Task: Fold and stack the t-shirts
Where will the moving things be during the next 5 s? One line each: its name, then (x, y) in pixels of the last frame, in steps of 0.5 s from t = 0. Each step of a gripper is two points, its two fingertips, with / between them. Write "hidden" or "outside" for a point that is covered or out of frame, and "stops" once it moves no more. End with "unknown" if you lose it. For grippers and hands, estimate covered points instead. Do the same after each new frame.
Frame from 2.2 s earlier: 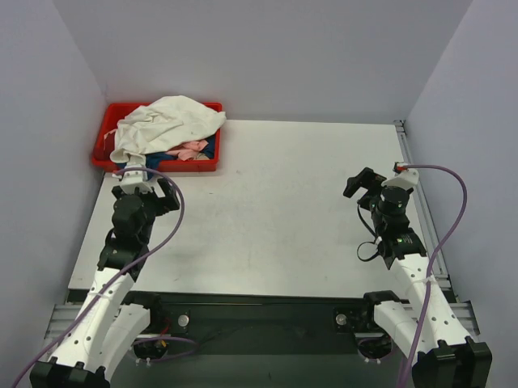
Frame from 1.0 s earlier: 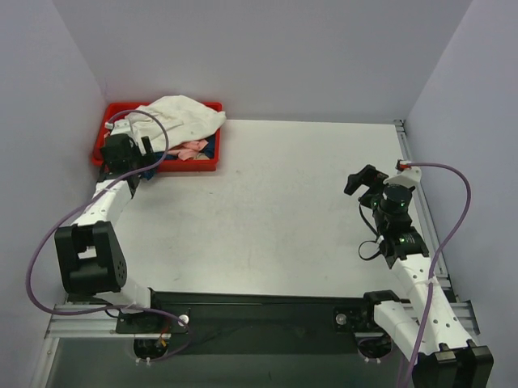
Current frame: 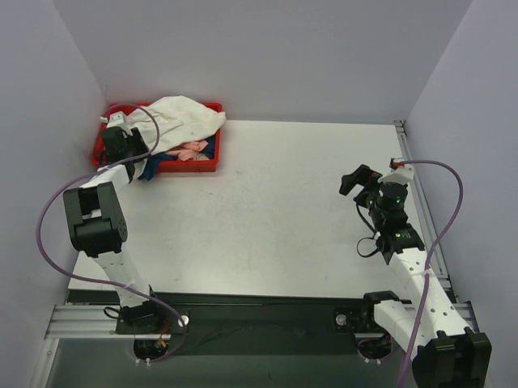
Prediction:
white t-shirt: (167, 126) (168, 124) (206, 152) (250, 188) (259, 226) (259, 227) (259, 227) (259, 227) (259, 227) (259, 227) (261, 223)
robot's left gripper: (133, 152)/(147, 147) (137, 131)/(140, 131) (190, 85)/(193, 86) (225, 84)/(229, 88) (211, 200)/(229, 202) (222, 220)/(240, 226) (254, 245)/(270, 256) (279, 261)/(293, 276) (288, 269)/(298, 279) (291, 272)/(295, 276) (282, 256)/(282, 256)
robot's right gripper: (344, 176)/(371, 187) (344, 176)/(371, 186) (338, 178)/(365, 188) (340, 179)/(366, 189) (310, 192)/(334, 198) (294, 217)/(319, 220) (293, 227)/(311, 229) (294, 229)/(307, 230) (295, 228)/(308, 230) (296, 228)/(308, 230) (303, 224)/(305, 224)

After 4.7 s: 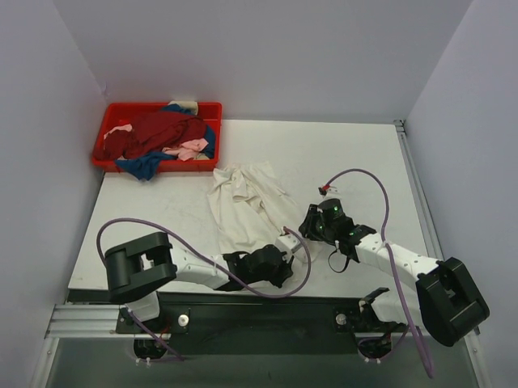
white t-shirt: (259, 227) (263, 220) (267, 217) (256, 208) (245, 199) stops
robot's left gripper: (291, 272)/(292, 273) (247, 213)/(247, 213) (164, 188)/(164, 188) (99, 189)/(99, 189) (134, 187)/(134, 187) (140, 183)/(140, 183) (150, 188)/(150, 188) (154, 192)/(154, 192) (153, 192)/(153, 192) (152, 193)/(152, 193) (151, 167)/(151, 167)
robot's right gripper: (300, 229)/(305, 229) (305, 209)/(308, 209) (331, 165)/(335, 165) (349, 130)/(353, 130) (320, 113)/(337, 119) (308, 168)/(326, 173) (291, 207)/(308, 209) (286, 218)/(303, 218) (290, 218)/(294, 218) (301, 198)/(303, 198) (351, 138)/(354, 138)

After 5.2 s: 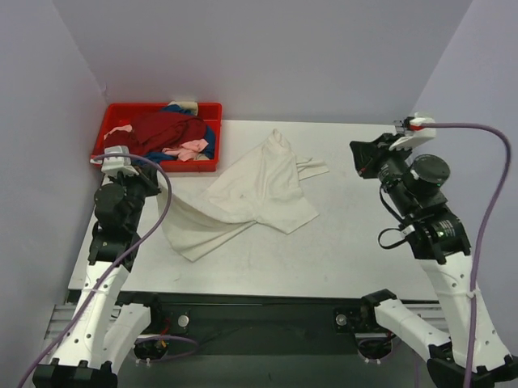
white t-shirt: (240, 198) (242, 198) (242, 198) (242, 198) (242, 198) (242, 198) (241, 198) (257, 190) (292, 188) (295, 188) (290, 140)
robot's left gripper: (154, 163)/(154, 163) (163, 177)/(163, 177) (163, 180)/(163, 180) (163, 181)/(163, 181) (163, 180)/(163, 180) (163, 180)/(163, 180) (164, 181)/(164, 181) (157, 149)/(157, 149) (120, 123)/(120, 123) (178, 107)/(178, 107) (164, 108)/(164, 108)
robot's right gripper: (350, 141)/(354, 141) (308, 205)/(329, 207) (303, 208)/(322, 210) (303, 209)/(322, 211) (303, 212)/(323, 212) (309, 211)/(314, 211) (307, 203)/(309, 204) (348, 134)/(351, 134) (440, 105)/(445, 104) (364, 72)/(368, 72) (416, 82)/(420, 82)

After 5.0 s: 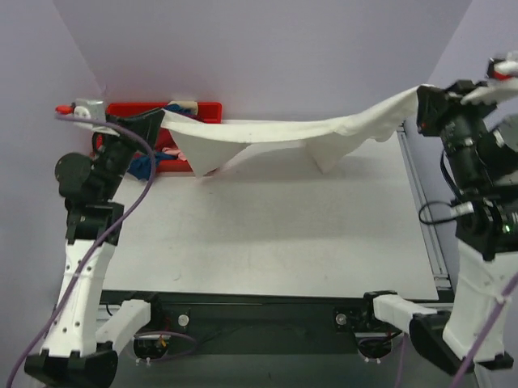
white t-shirt: (290, 137) (288, 178) (283, 211) (268, 214) (268, 214) (269, 213) (270, 212) (270, 212) (270, 209) (270, 202) (270, 201)
robot's left gripper: (160, 109)/(160, 109) (118, 113)/(118, 113) (178, 125)/(196, 122) (195, 149)/(220, 150) (194, 190)/(218, 190) (202, 200)/(223, 199) (206, 188)/(227, 187) (201, 195)/(224, 196) (200, 209)/(221, 206) (202, 196)/(222, 192) (191, 197)/(215, 195)
robot's right gripper: (422, 85)/(427, 85) (498, 113)/(504, 112) (353, 61)/(373, 64) (334, 145)/(361, 154) (292, 176)/(313, 186) (311, 168)/(330, 181) (313, 168)/(333, 181) (294, 185)/(317, 192) (293, 194)/(317, 201) (293, 181)/(316, 189) (293, 178)/(316, 186)

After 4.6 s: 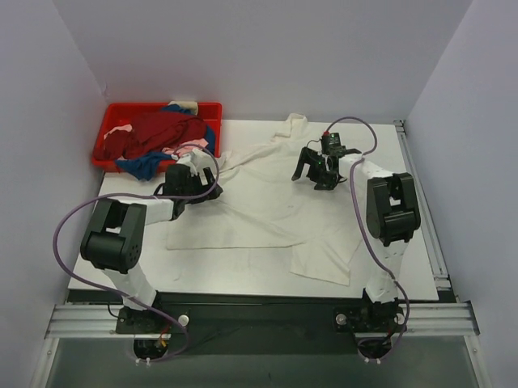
white t-shirt: (270, 201) (270, 201) (270, 201) (270, 201) (270, 201) (270, 201) (270, 200) (269, 198) (267, 194) (267, 190) (267, 188)
robot's left gripper: (201, 194)/(221, 190) (190, 200)/(216, 197) (161, 232)/(185, 222) (160, 252)/(176, 240) (162, 254)/(173, 245) (169, 245)/(170, 245) (161, 229)/(162, 228) (157, 217)/(157, 216) (157, 213)/(157, 213) (154, 201)/(154, 201) (155, 200)/(156, 199)
robot's right gripper: (293, 179)/(316, 188) (293, 177)/(316, 186) (296, 172)/(319, 180) (301, 172)/(323, 181) (301, 172)/(323, 181) (301, 174)/(323, 183) (293, 193)/(316, 199) (290, 216)/(315, 220) (286, 213)/(311, 217) (282, 195)/(307, 199) (289, 213)/(316, 215)

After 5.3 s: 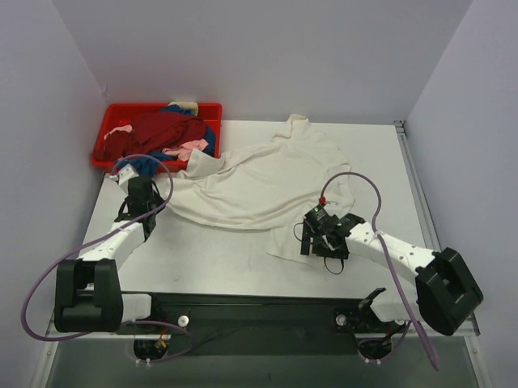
white t-shirt: (267, 188) (267, 188) (267, 188) (268, 192) (269, 197) (270, 202) (270, 204) (269, 202) (269, 196) (267, 186) (267, 183)
robot's left gripper: (157, 199)/(158, 198) (158, 200)/(159, 199) (158, 200)/(159, 199) (156, 200)/(157, 199) (153, 213)/(154, 212) (156, 221)/(157, 220) (154, 229)/(155, 228) (163, 226)/(164, 226) (160, 212)/(161, 212) (154, 201)/(155, 201) (156, 197)/(157, 196)
robot's right gripper: (307, 252)/(332, 255) (317, 258)/(331, 260) (316, 260)/(320, 261) (315, 270)/(318, 271) (317, 278)/(320, 278) (325, 278)/(328, 278) (327, 272)/(330, 272) (328, 248)/(331, 248) (319, 206)/(323, 207) (321, 179)/(324, 179) (318, 172)/(321, 173)

